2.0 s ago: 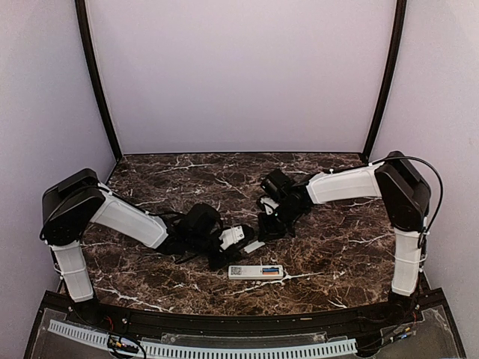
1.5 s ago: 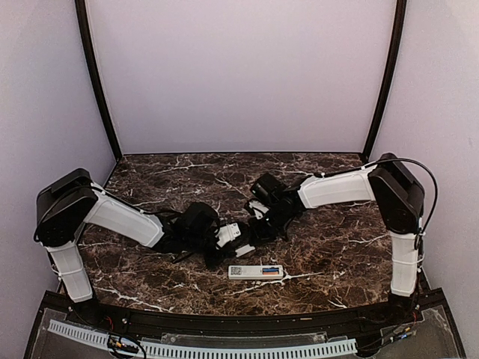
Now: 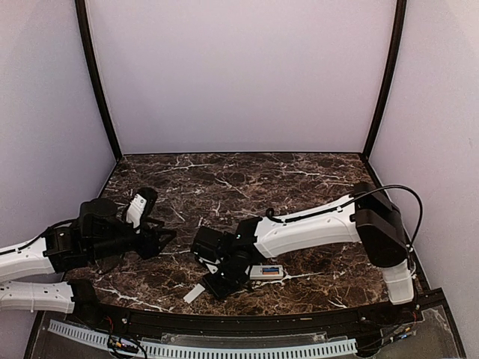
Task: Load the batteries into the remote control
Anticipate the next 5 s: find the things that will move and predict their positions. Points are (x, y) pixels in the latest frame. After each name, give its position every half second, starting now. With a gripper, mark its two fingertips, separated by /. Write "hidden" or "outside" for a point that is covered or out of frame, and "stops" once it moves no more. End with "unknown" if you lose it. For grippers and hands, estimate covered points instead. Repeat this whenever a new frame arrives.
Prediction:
white battery cover: (194, 293) (194, 293) (194, 293) hidden hidden hidden (201, 305) hidden hidden hidden hidden
robot's left gripper: (165, 224)/(176, 233) (176, 243)/(192, 255) (177, 272)/(195, 284) (185, 282)/(199, 292) (204, 294)/(213, 301) (216, 308)/(224, 317) (182, 285)/(190, 291) (171, 274)/(181, 278) (159, 267)/(178, 272) (160, 269)/(179, 275) (162, 268)/(181, 275)
robot's right gripper: (217, 296)/(219, 295) (232, 264)/(246, 260) (239, 258)/(263, 251) (234, 269)/(255, 261) (235, 275)/(255, 266) (249, 293)/(270, 286) (230, 306)/(249, 300) (197, 328)/(206, 312) (196, 330)/(197, 299) (196, 316)/(196, 303) (196, 318)/(196, 316)

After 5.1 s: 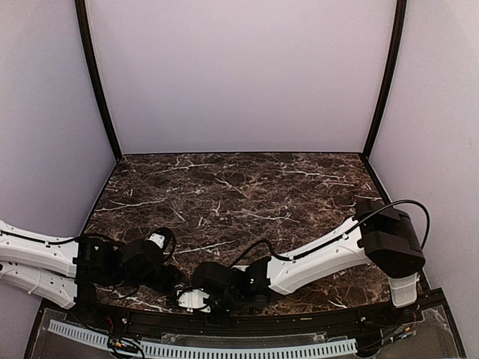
white battery cover: hidden hidden (223, 319) (226, 320) (224, 320) (225, 318) (218, 281) (213, 229) (214, 188) (228, 173) (232, 167)
robot's left gripper: (162, 268)/(181, 275) (165, 272)/(184, 280) (175, 274)/(192, 282) (175, 270)/(192, 278) (170, 270)/(187, 278) (168, 265)/(185, 273) (167, 251)/(182, 260) (190, 224)/(202, 241) (198, 190)/(206, 210) (228, 186)/(234, 202) (233, 171)/(235, 178)
robot's right gripper: (197, 318)/(196, 316) (216, 324)/(216, 323) (221, 321)/(222, 309) (214, 325)/(216, 314) (217, 325)/(217, 322) (218, 321)/(218, 321) (209, 273)/(209, 272) (206, 225)/(207, 225) (208, 177)/(208, 176) (227, 160)/(227, 160) (227, 161)/(227, 161)

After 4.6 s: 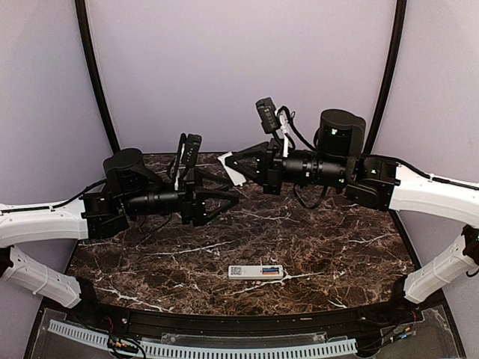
white battery cover: (232, 168) (232, 166) (231, 163) (228, 157) hidden (237, 152) (237, 153) (245, 153) (258, 153) (278, 165) (279, 219)
robot's left gripper: (232, 184)/(237, 199) (235, 172)/(236, 177) (239, 174)/(239, 174) (226, 160)/(227, 160) (217, 132)/(217, 132) (232, 148)/(232, 148) (232, 149)/(232, 149) (232, 148)/(232, 149) (232, 149)/(233, 150) (232, 162)/(243, 191) (236, 251)/(235, 280)
robot's right gripper: (226, 160)/(227, 160) (227, 160)/(227, 159) (227, 155)/(227, 155) (228, 157)/(239, 148) (241, 133)/(254, 142) (241, 139)/(253, 150) (238, 154)/(245, 160) (236, 150)/(239, 153) (239, 153)/(240, 154) (281, 164)/(281, 164) (294, 249)/(294, 250)

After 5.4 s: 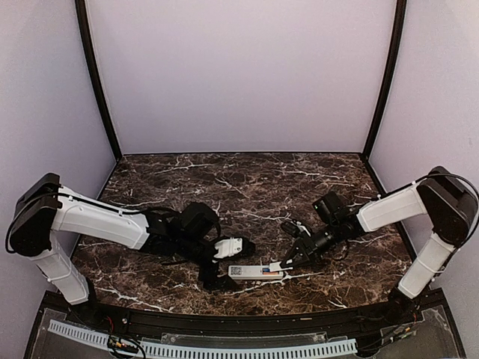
white battery cover: (281, 266) (276, 267) (272, 268) stops
robot's left gripper: (239, 261)/(238, 288) (238, 265)/(238, 291) (238, 265)/(239, 289) (238, 267)/(239, 288) (239, 268)/(239, 287) (240, 268)/(240, 286) (256, 259)/(257, 277) (266, 263)/(266, 279) (267, 266)/(267, 277) stops
robot's right gripper: (282, 266)/(282, 266) (275, 270)/(275, 270) (273, 268)/(273, 269) (273, 269)/(274, 269) (274, 270)/(274, 270) (273, 269)/(273, 270) (273, 272)/(273, 273) (272, 271)/(272, 271) (272, 271)/(272, 271) (272, 271)/(272, 272) (270, 266)/(272, 268)

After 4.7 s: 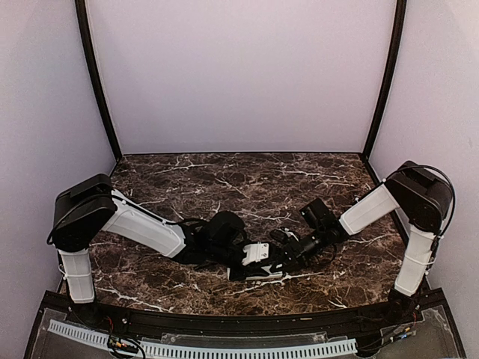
robot's left gripper: (268, 268)/(268, 275) (267, 268)/(267, 275) (266, 267)/(266, 274) (266, 267)/(266, 274) (266, 267)/(266, 274) (266, 267)/(266, 274) (261, 264)/(261, 281) (258, 263)/(258, 282) (260, 266)/(259, 285) (268, 264)/(268, 280) (271, 264)/(271, 269)
robot's right gripper: (272, 271)/(272, 271) (271, 263)/(274, 266) (278, 259)/(283, 262) (279, 263)/(283, 265) (279, 265)/(280, 266) stops

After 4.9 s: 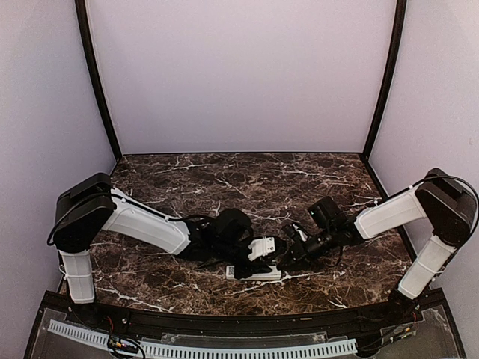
robot's left gripper: (270, 265)/(271, 271) (271, 270)/(271, 272) (270, 270)/(270, 271) (269, 272)/(269, 273) (268, 274)/(268, 274) (268, 274)/(268, 274) (268, 274)/(268, 274) (269, 271)/(269, 276) (264, 267)/(265, 280) (258, 263)/(259, 285) (251, 266)/(253, 289)

